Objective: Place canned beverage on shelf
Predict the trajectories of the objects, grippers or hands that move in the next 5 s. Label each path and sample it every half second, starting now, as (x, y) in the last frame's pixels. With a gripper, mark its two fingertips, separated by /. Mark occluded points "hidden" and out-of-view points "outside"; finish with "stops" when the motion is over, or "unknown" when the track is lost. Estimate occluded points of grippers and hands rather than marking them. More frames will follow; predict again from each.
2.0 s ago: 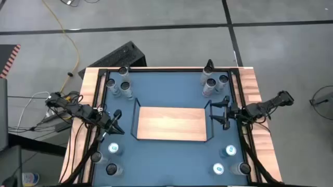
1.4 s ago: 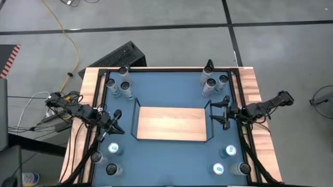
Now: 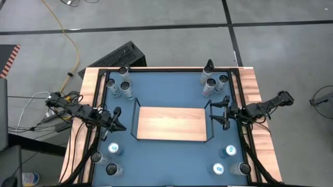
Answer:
robot's left gripper: (126, 129)/(126, 130) (127, 123)/(127, 123) (129, 110)/(129, 111) (127, 103)/(127, 104) (121, 98)/(121, 98) (117, 95)/(115, 101) (115, 93)/(112, 101) (115, 93)/(113, 101) (116, 94)/(114, 102) stops
robot's right gripper: (209, 115)/(210, 105) (212, 111)/(211, 103) (219, 104)/(216, 97) (221, 93)/(223, 86) (219, 91)/(223, 82) (215, 101)/(219, 90) (224, 134)/(229, 124) (238, 152)/(246, 143) (230, 155)/(236, 145) (228, 153)/(231, 141) (226, 152)/(228, 140)

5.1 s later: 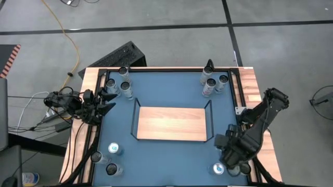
blue beverage can with silver top: (228, 152) (228, 152) hidden hidden hidden hidden hidden hidden hidden (185, 129) (162, 98)
robot's right gripper: (225, 152)/(227, 139) (228, 153)/(230, 141) (230, 156)/(233, 141) (231, 156)/(231, 142) (229, 155)/(230, 143) (229, 155)/(231, 146) (226, 151)/(228, 145) (221, 149)/(224, 142) (213, 153)/(216, 146) (191, 124)/(192, 117) (169, 97)/(170, 90)

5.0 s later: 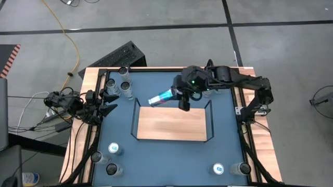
blue beverage can with silver top: (162, 98) (155, 103) (164, 105) (175, 108) (178, 109) (179, 110) (181, 110) (183, 109) stops
robot's right gripper: (169, 97)/(170, 90) (160, 102)/(161, 95) (169, 104)/(169, 97) (179, 107)/(179, 100) (181, 108)/(181, 101) (183, 108)/(182, 100) (183, 111)/(182, 101) (181, 110)/(181, 100) (187, 98)/(190, 87) (190, 105)/(193, 95) (186, 106)/(189, 97)

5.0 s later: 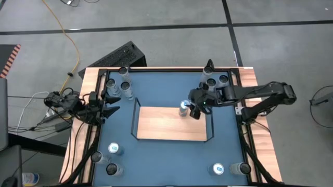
blue beverage can with silver top: (184, 109) (184, 108) (184, 108) (183, 108) (178, 108) (171, 108) (158, 107) (152, 109) (149, 110) stops
robot's right gripper: (186, 106)/(189, 97) (184, 108)/(187, 99) (182, 110)/(185, 101) (180, 108)/(183, 100) (175, 108)/(178, 101) (169, 109)/(171, 101) (152, 112)/(153, 104) (149, 111)/(149, 103) (146, 111)/(147, 103) stops

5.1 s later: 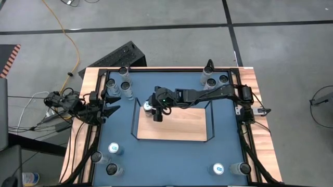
robot's right gripper: (146, 111)/(147, 102) (145, 111)/(145, 102) (162, 115)/(161, 105) (197, 144)/(201, 133) (217, 164)/(223, 154) (219, 171)/(217, 159) (220, 174)/(214, 163) (222, 173)/(215, 163) (222, 173)/(215, 164) (222, 174)/(215, 164) (223, 171)/(216, 162)

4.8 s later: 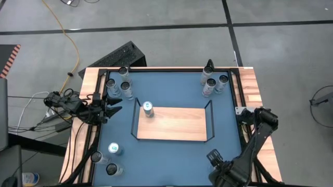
blue beverage can with silver top: (216, 169) (216, 169) hidden hidden hidden (158, 124) (157, 122) hidden hidden hidden hidden
robot's right gripper: (223, 172)/(216, 163) (222, 173)/(215, 164) (216, 172)/(212, 163) (201, 167)/(200, 159) (180, 148)/(179, 140) (160, 126)/(161, 117) (160, 120)/(160, 112) (158, 124)/(159, 117) (159, 124)/(159, 117) (157, 126)/(157, 116) (156, 126)/(156, 116)

